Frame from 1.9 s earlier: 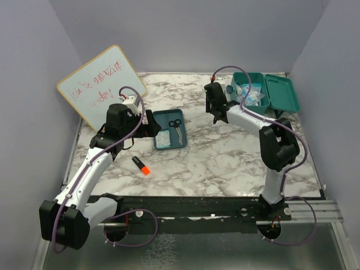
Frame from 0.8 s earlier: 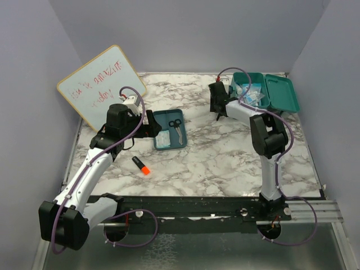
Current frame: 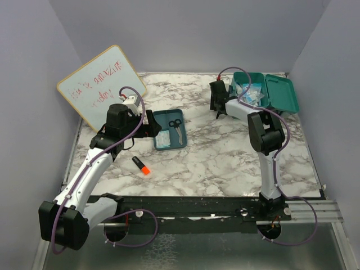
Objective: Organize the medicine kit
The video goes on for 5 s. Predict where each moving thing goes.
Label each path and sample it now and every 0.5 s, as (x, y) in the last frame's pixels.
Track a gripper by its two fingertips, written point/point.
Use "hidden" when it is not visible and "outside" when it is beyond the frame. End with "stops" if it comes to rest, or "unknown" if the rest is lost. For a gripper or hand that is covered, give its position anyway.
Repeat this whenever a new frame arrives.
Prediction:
white gauze packet: (163, 139) (163, 139) (163, 139) (163, 139) (163, 139) (163, 139) (163, 139) (164, 139) (170, 140) stops
robot's left gripper: (144, 127)/(161, 127) (144, 127)/(161, 127) (143, 126)/(161, 127) (143, 126)/(160, 127) (143, 128)/(160, 128) (145, 139)/(161, 138) (151, 139)/(160, 138) (155, 141)/(159, 141) (161, 143)/(170, 143) (146, 126)/(165, 126) (129, 121)/(150, 120)
robot's right gripper: (216, 106)/(223, 106) (212, 105)/(218, 106) (210, 103)/(215, 103) (209, 103)/(214, 103) (209, 104)/(213, 104) (211, 111)/(215, 111) (212, 116)/(215, 116) (212, 116)/(216, 116) (208, 116)/(212, 117) (189, 112)/(193, 111) (167, 115)/(171, 114)

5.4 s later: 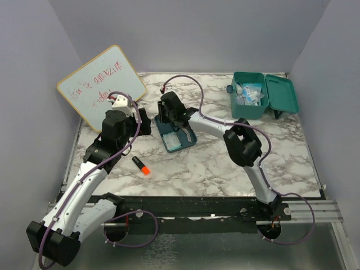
teal divided tray: (176, 130) (176, 130) (176, 130) (176, 130) (176, 130) (176, 130) (176, 131) (180, 134) (190, 137) (204, 124) (231, 96)
black-handled scissors: (183, 129) (183, 129) (183, 129) (183, 129) (183, 129) (183, 129) (183, 129) (188, 132) (198, 135) (212, 124) (239, 97)
white gauze packet: (172, 141) (172, 141) (172, 141) (172, 141) (172, 141) (172, 141) (172, 141) (177, 144) (187, 148) (199, 136) (222, 107)
small round orange tin: hidden hidden hidden (165, 121) (165, 121) (165, 121) (165, 122) (168, 125) (177, 127) (191, 114) (217, 86)
robot's right gripper: (159, 118)/(162, 117) (160, 121)/(164, 119) (161, 121)/(168, 119) (167, 115)/(173, 113) (173, 125)/(177, 124) (174, 132)/(177, 130) (176, 132)/(176, 132) (179, 133)/(179, 133) (191, 139)/(191, 139) (198, 123)/(198, 123) (233, 95)/(233, 95)

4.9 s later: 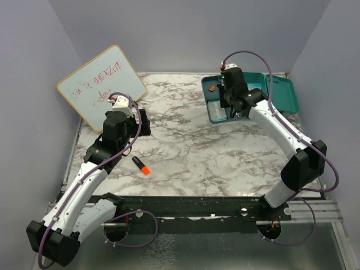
teal divided tray: (226, 98) (251, 86) (253, 87) (251, 88) (248, 89) (239, 93) (221, 102) (219, 104) stops
black-handled scissors: (234, 100) (259, 88) (260, 88) (258, 89) (256, 90) (247, 95) (230, 103) (227, 106) stops
white gauze packet: (217, 110) (242, 96) (246, 95) (244, 96) (241, 97) (234, 102) (217, 112) (215, 115) stops
small round orange tin: (211, 88) (240, 78) (245, 80) (240, 82) (236, 83) (226, 88) (208, 97) (205, 100) stops
teal medicine box: (249, 96) (249, 96) (249, 96) (248, 96) (247, 96) (239, 99) (221, 107) (219, 110) stops
teal hinged box lid: (282, 93) (282, 93) (282, 93) (280, 93) (278, 93) (270, 94) (252, 99) (249, 100) stops
robot's left gripper: (127, 122)/(148, 121) (128, 122)/(149, 121) (129, 122)/(150, 122) (129, 122)/(150, 122) (129, 122)/(150, 122) (129, 123)/(150, 122) (129, 123)/(150, 122) (136, 127)/(156, 127) (142, 120)/(162, 121) (143, 126)/(162, 127) (143, 126)/(162, 127)
robot's right gripper: (225, 100)/(225, 100) (250, 87)/(250, 87) (254, 88)/(254, 88) (250, 91)/(250, 91) (248, 91)/(248, 91) (239, 95)/(239, 95) (221, 104)/(221, 104) (217, 107)/(228, 108) (237, 96)/(253, 103) (261, 102)/(271, 116) (257, 104)/(262, 119)

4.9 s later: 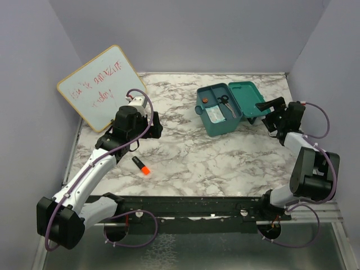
teal hinged box lid: (249, 100) (249, 100) (250, 96) (251, 89) (251, 86) (250, 85) (248, 84) (238, 85) (218, 100) stops
robot's left gripper: (143, 126)/(162, 127) (143, 126)/(162, 127) (143, 126)/(162, 127) (143, 126)/(162, 127) (143, 126)/(162, 127) (143, 126)/(162, 127) (143, 126)/(162, 127) (143, 126)/(162, 127) (143, 126)/(162, 127) (150, 128)/(168, 128) (171, 114)/(184, 110)
robot's right gripper: (257, 104)/(263, 119) (255, 103)/(259, 116) (254, 102)/(259, 112) (252, 99)/(262, 104) (250, 102)/(262, 102) (250, 101)/(262, 99) (248, 99)/(260, 96) (241, 101)/(252, 96) (236, 103)/(245, 98) (241, 94)/(245, 94) (220, 100)/(220, 100)

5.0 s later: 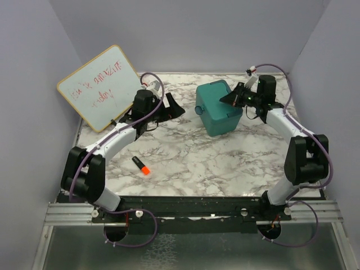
robot's left gripper: (170, 115)/(184, 111) (182, 110)/(193, 104) (190, 112)/(201, 106) (196, 114)/(205, 107) (200, 109)/(207, 101) (203, 111)/(208, 102) (203, 111)/(207, 104) (202, 111)/(205, 107) stops

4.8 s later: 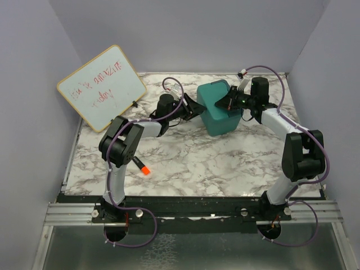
robot's left gripper: (200, 111)/(205, 107) (200, 109)/(205, 105) (200, 108)/(206, 104) (200, 108)/(207, 104) (200, 107)/(207, 104) (200, 107)/(208, 104) (203, 105)/(211, 102) (207, 104)/(214, 101) (203, 106)/(212, 103) (194, 103)/(203, 100) (196, 104)/(205, 101)

